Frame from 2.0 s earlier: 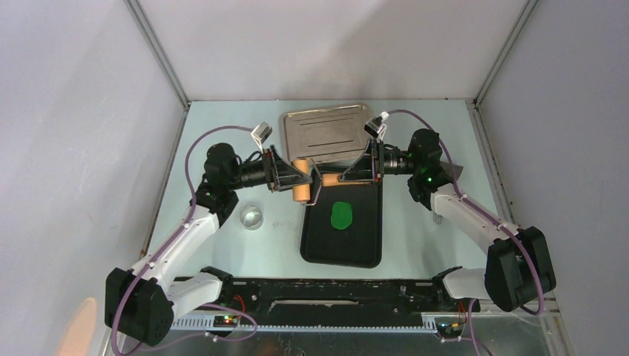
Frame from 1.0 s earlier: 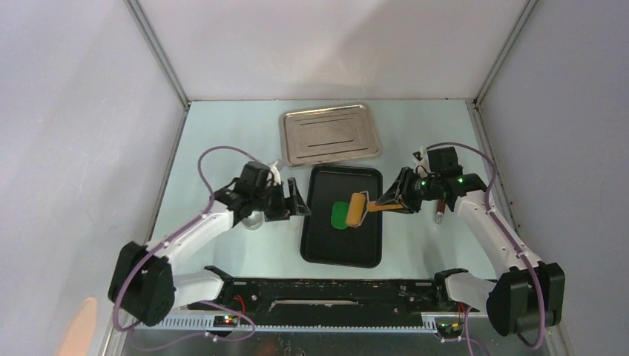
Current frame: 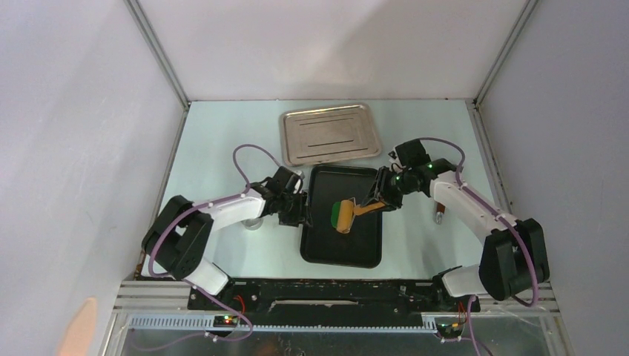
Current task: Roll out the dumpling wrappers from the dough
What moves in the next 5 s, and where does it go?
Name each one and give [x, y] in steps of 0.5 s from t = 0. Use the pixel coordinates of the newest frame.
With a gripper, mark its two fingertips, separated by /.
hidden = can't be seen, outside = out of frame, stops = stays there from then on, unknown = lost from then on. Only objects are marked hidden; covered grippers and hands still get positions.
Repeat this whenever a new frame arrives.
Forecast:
robot's right gripper: [362, 205]/[368, 209] [360, 207]/[366, 210] [359, 206]/[365, 209] [353, 204]/[359, 208] [362, 206]/[368, 209] [355, 203]/[361, 206] [351, 200]/[357, 204] [362, 205]/[368, 209] [363, 209]/[368, 213] [370, 213]/[376, 217] [377, 212]/[384, 216]

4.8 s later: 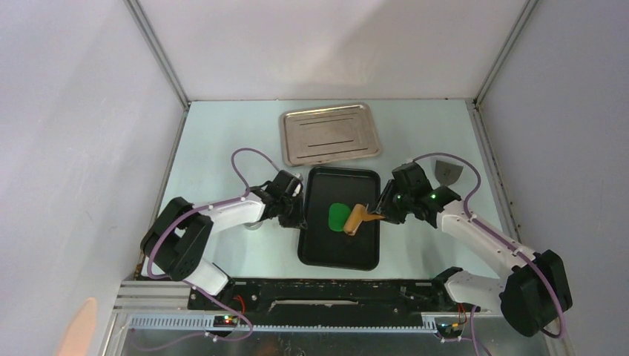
wooden dough roller: [366, 218] [360, 218] [353, 217] [344, 214] [333, 209] [353, 217] [350, 221] [343, 220] [343, 220] [343, 223] [359, 224]
robot's right gripper: [373, 214]/[379, 218] [377, 213]/[385, 216] [359, 208]/[366, 211] [355, 210]/[362, 212] [339, 203]/[346, 205] [358, 211]/[365, 212] [355, 216]/[362, 217] [350, 214]/[357, 215] [349, 218]/[356, 219] [345, 219]/[351, 221] [363, 222]/[371, 221]

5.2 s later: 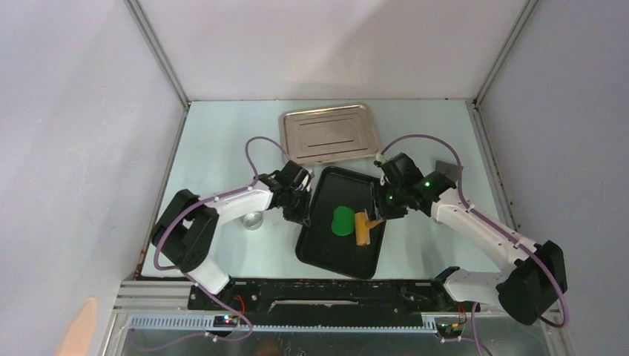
wooden dough roller: [370, 225] [366, 219] [361, 217] [356, 219] [345, 217] [332, 215] [335, 216] [353, 219] [357, 219] [360, 218] [363, 218]
black tray: [343, 221] [345, 221] [347, 221] [345, 221] [335, 218] [321, 215] [319, 215] [319, 216] [322, 216] [326, 216] [336, 213]
green dough: [344, 220] [345, 220] [346, 220] [345, 220] [335, 217] [321, 214] [319, 214] [320, 214] [322, 214] [326, 214] [335, 212]
robot's left gripper: [308, 223]/[308, 223] [307, 215]/[314, 216] [300, 218]/[309, 219] [296, 221]/[304, 221] [295, 221]/[303, 221] [283, 225]/[297, 224] [278, 224]/[292, 223] [278, 215]/[295, 214] [278, 217]/[292, 216] [290, 220]/[292, 219] [299, 220]/[299, 220]
robot's right gripper: [371, 219]/[379, 218] [363, 205]/[370, 203] [360, 211]/[367, 209] [357, 212]/[363, 210] [348, 213]/[354, 211] [336, 211]/[342, 210] [338, 211]/[344, 211] [359, 214]/[365, 214] [361, 214]/[368, 214] [365, 217]/[372, 217] [364, 212]/[370, 210]

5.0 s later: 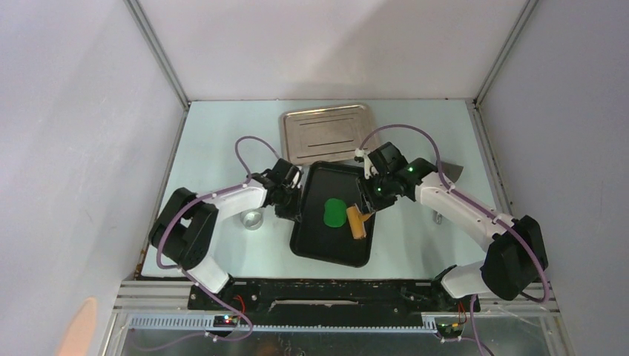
black tray: [336, 213] [352, 220] [353, 219] [354, 218] [354, 218] [355, 217] [358, 220] [359, 225] [354, 233] [351, 238] [351, 238]
green dough: [335, 212] [350, 218] [351, 217] [351, 216] [352, 216] [353, 215] [355, 219] [356, 225] [349, 233] [345, 238] [346, 238]
robot's left gripper: [300, 220]/[300, 220] [313, 210]/[314, 211] [290, 201]/[307, 201] [295, 240]/[310, 234] [299, 225]/[300, 225] [284, 216]/[298, 214] [299, 240]/[310, 237] [300, 227]/[300, 227] [286, 216]/[298, 215] [280, 248]/[290, 247] [285, 245]/[292, 244]
robot's right gripper: [364, 212]/[370, 209] [367, 211]/[374, 208] [373, 205]/[380, 202] [370, 204]/[377, 202] [370, 204]/[377, 202] [376, 203]/[383, 201] [374, 203]/[381, 201] [374, 203]/[381, 202] [373, 208]/[380, 206] [366, 219]/[372, 219] [355, 220]/[362, 221]

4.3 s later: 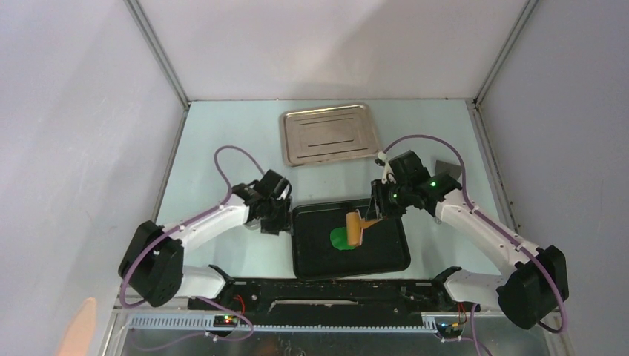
wooden dough roller: [363, 225] [360, 225] [357, 226] [354, 226] [346, 226] [341, 226] [349, 226] [356, 226] [348, 224] [345, 224] [357, 228]
robot's left gripper: [280, 233]/[292, 232] [285, 245]/[291, 244] [286, 232]/[295, 230] [293, 242]/[301, 240] [294, 240]/[301, 239] [294, 240]/[300, 239] [293, 237]/[300, 236] [292, 237]/[299, 236] stops
robot's right gripper: [367, 218]/[374, 217] [360, 221]/[367, 222] [349, 219]/[355, 220] [365, 220]/[372, 221] [347, 219]/[354, 219] [350, 220]/[357, 221] [361, 221]/[367, 223] [356, 220]/[363, 222] [352, 220]/[358, 223] [364, 224]/[370, 227] [366, 227]/[372, 230]

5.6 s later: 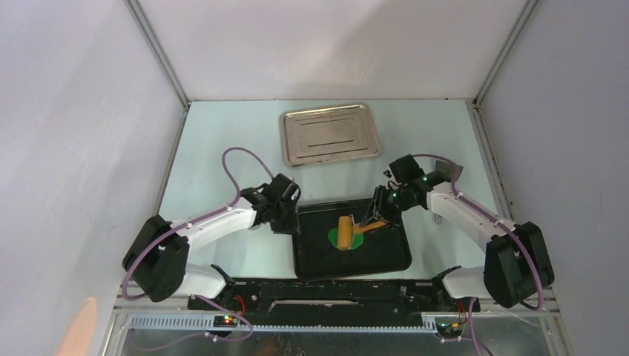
robot's right gripper: [364, 230]/[370, 233] [362, 228]/[368, 230] [374, 233]/[381, 234] [365, 232]/[372, 233] [350, 233]/[357, 235] [359, 232]/[365, 234] [360, 225]/[367, 226] [372, 223]/[380, 225] [362, 225]/[368, 227] stops

